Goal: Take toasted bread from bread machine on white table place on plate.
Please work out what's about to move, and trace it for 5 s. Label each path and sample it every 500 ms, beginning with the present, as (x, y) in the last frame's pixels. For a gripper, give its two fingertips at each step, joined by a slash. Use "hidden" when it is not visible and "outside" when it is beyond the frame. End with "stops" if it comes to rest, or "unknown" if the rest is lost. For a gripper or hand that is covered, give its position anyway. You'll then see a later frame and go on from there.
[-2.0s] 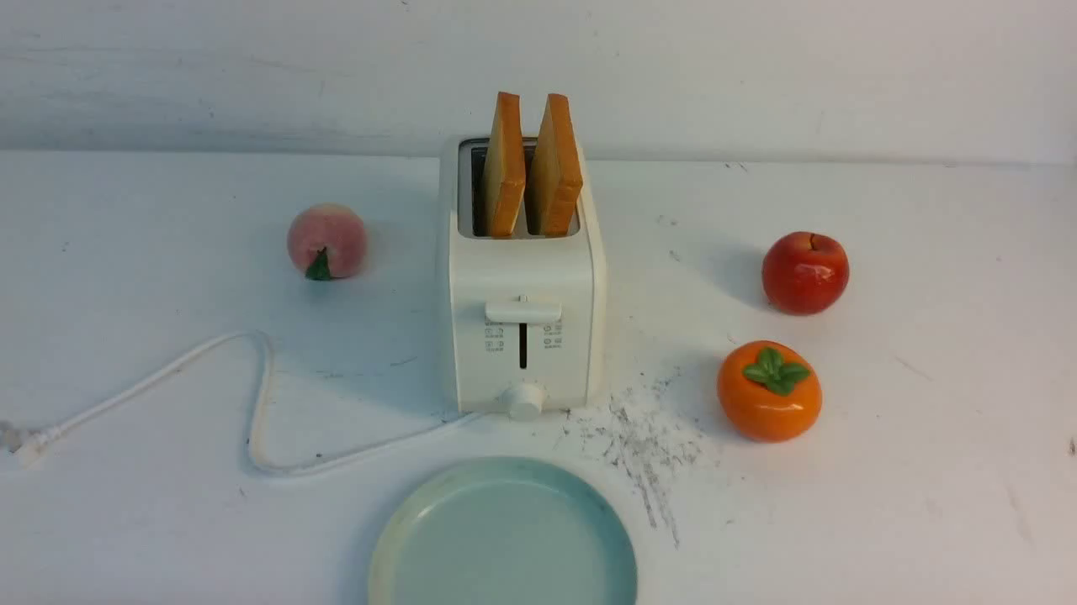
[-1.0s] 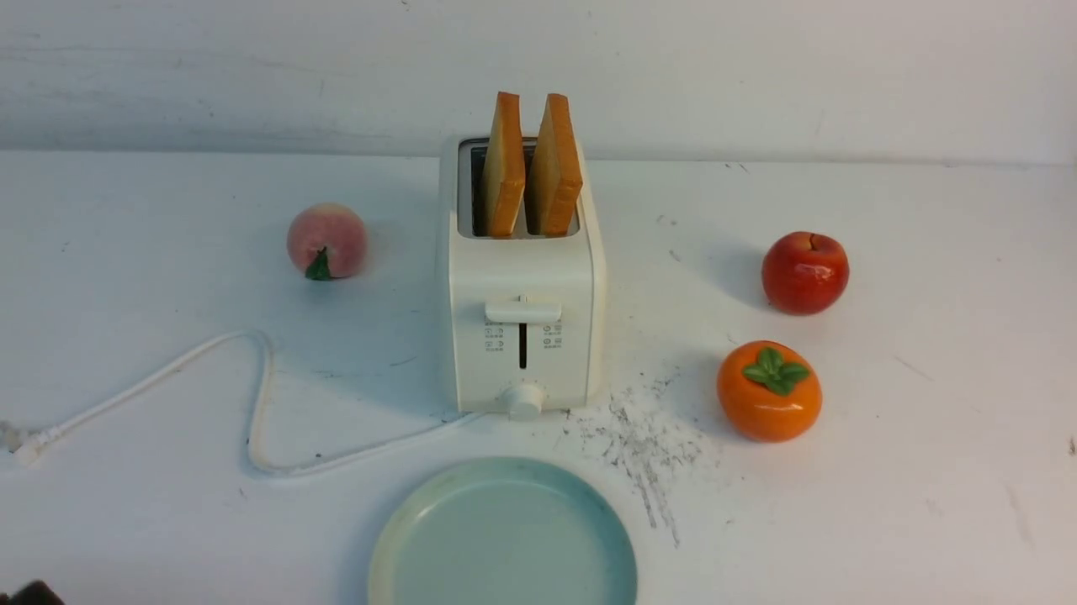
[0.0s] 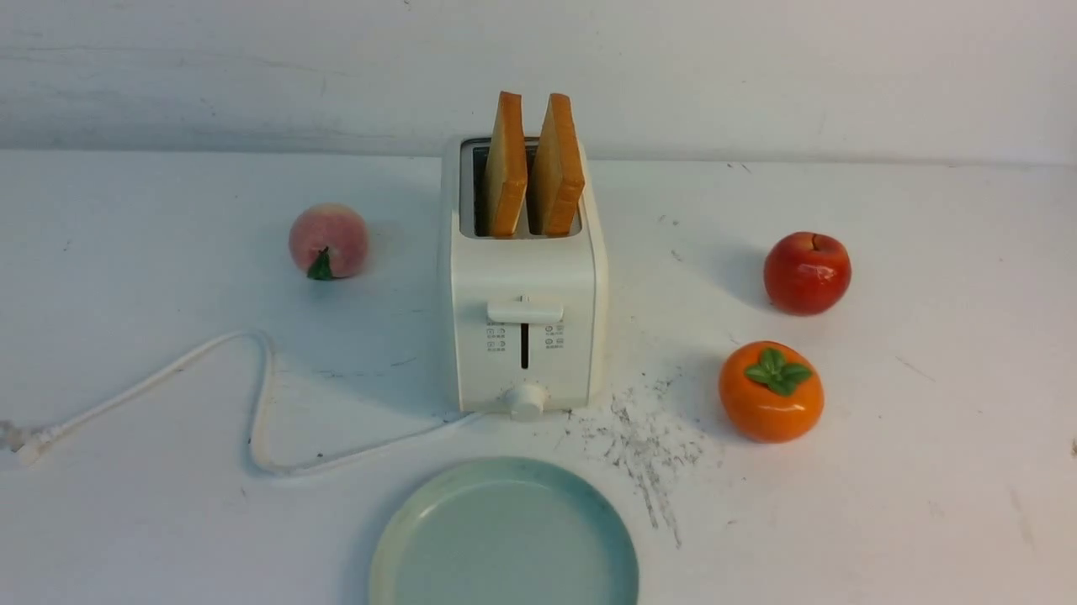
toast slice: (503, 173) (503, 173) (503, 173) (491, 173) (470, 117) (559, 274) (556, 516) (542, 574) (524, 580) (516, 583) (513, 585)
toast slice: (555, 173) (555, 173) (555, 173) (555, 173) (555, 173) (555, 173) (555, 173) (555, 173) (555, 173) (555, 173) (563, 149)
pale green plate: (503, 570) (503, 570) (503, 570) (503, 570) (503, 570) (503, 570) (503, 570) (511, 576) (525, 588) stops
robot's left gripper: outside (270, 322)/(270, 322) (468, 165)/(481, 165) (478, 164)/(551, 169) (457, 88)/(472, 89) (484, 144)/(500, 147) (508, 528)/(517, 537) (504, 531)/(511, 540) (444, 528)/(468, 557) (357, 363)/(385, 378) (225, 444)/(225, 444)
robot's right gripper: outside outside outside outside outside outside outside outside outside (1043, 399)/(1052, 399) (731, 259)/(746, 259)

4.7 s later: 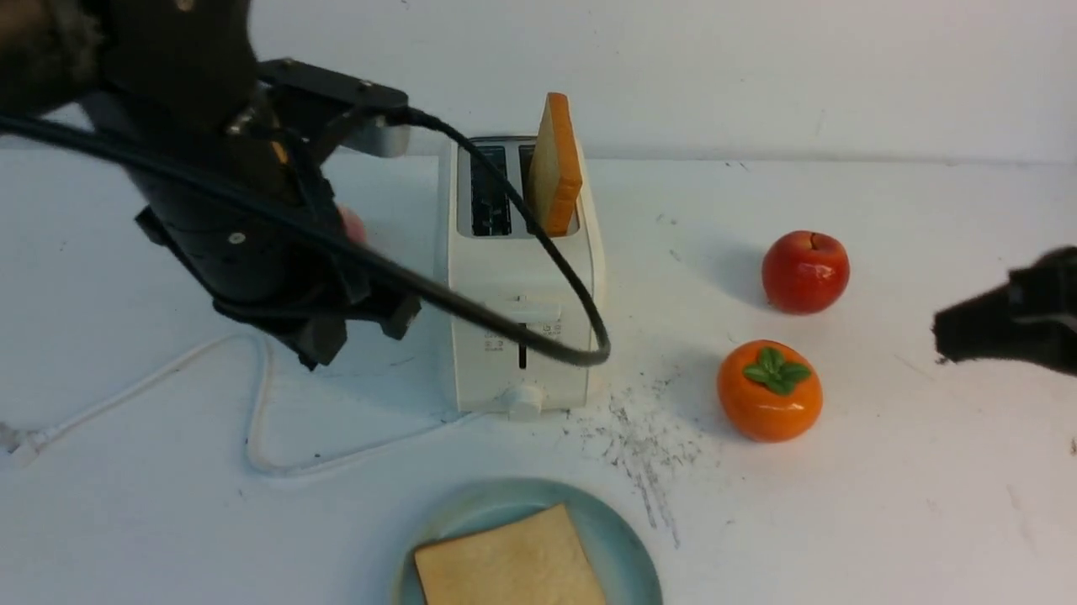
toast slice: (555, 173) (568, 133) (581, 94) (594, 54) (562, 262) (530, 470) (522, 555) (530, 558) stops
robot's left gripper: (326, 347)/(327, 347) (147, 530)/(147, 530) outside outside outside outside outside outside outside (46, 517)/(46, 517) (48, 506)/(50, 506)
robot's right gripper: (931, 332)/(940, 333) (640, 199)/(675, 199) (544, 174)/(591, 180) (645, 0)/(657, 1) (648, 345)/(655, 338) (565, 516)/(569, 508) (559, 541)/(567, 527) (572, 469)/(590, 434) (685, 169)/(702, 162) (1060, 44)/(1061, 43) outside

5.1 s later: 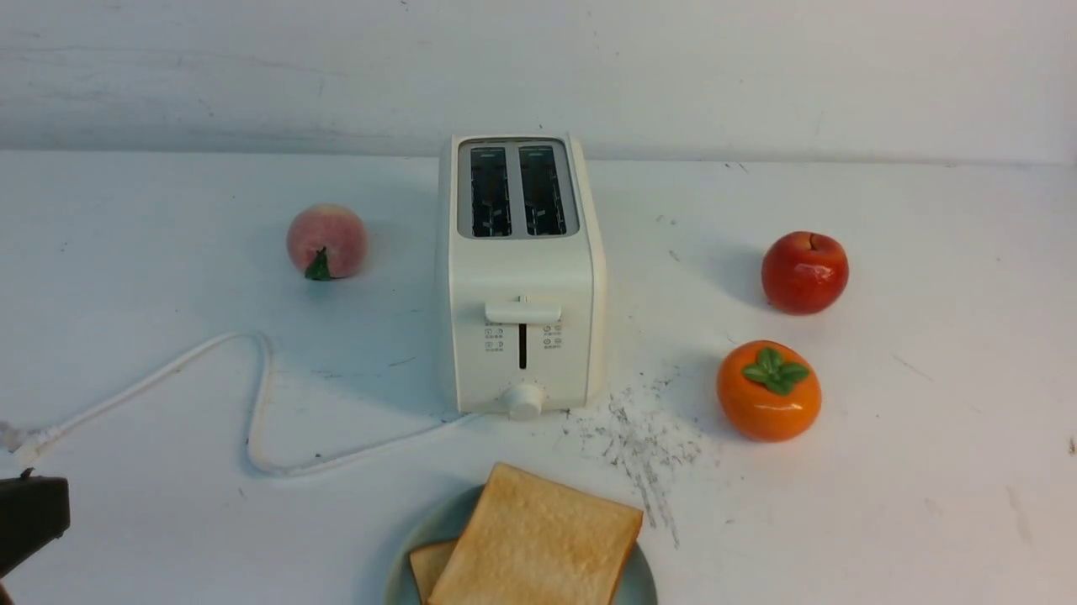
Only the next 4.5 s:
robot's left gripper: (49, 502)/(51, 503) (55, 481)/(58, 481) (53, 485)/(59, 486) outside outside stops

